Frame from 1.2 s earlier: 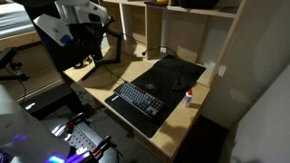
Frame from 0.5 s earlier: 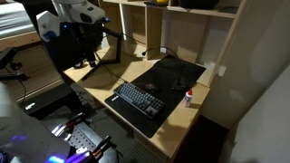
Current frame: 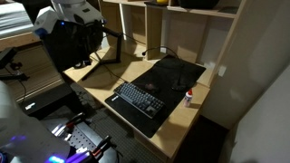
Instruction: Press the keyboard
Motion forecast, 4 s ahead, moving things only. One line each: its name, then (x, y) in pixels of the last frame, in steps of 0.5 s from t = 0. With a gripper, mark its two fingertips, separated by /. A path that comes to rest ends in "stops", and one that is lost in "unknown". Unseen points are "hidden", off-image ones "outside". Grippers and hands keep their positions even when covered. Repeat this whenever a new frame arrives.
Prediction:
black robot gripper: (86, 65)/(89, 65) (102, 78)/(105, 78) (107, 84)/(110, 85) (111, 96)/(113, 97) (111, 101)/(113, 102) (111, 104)/(113, 106) (112, 105)/(114, 106) (117, 106)/(119, 107) (119, 106)/(121, 108)

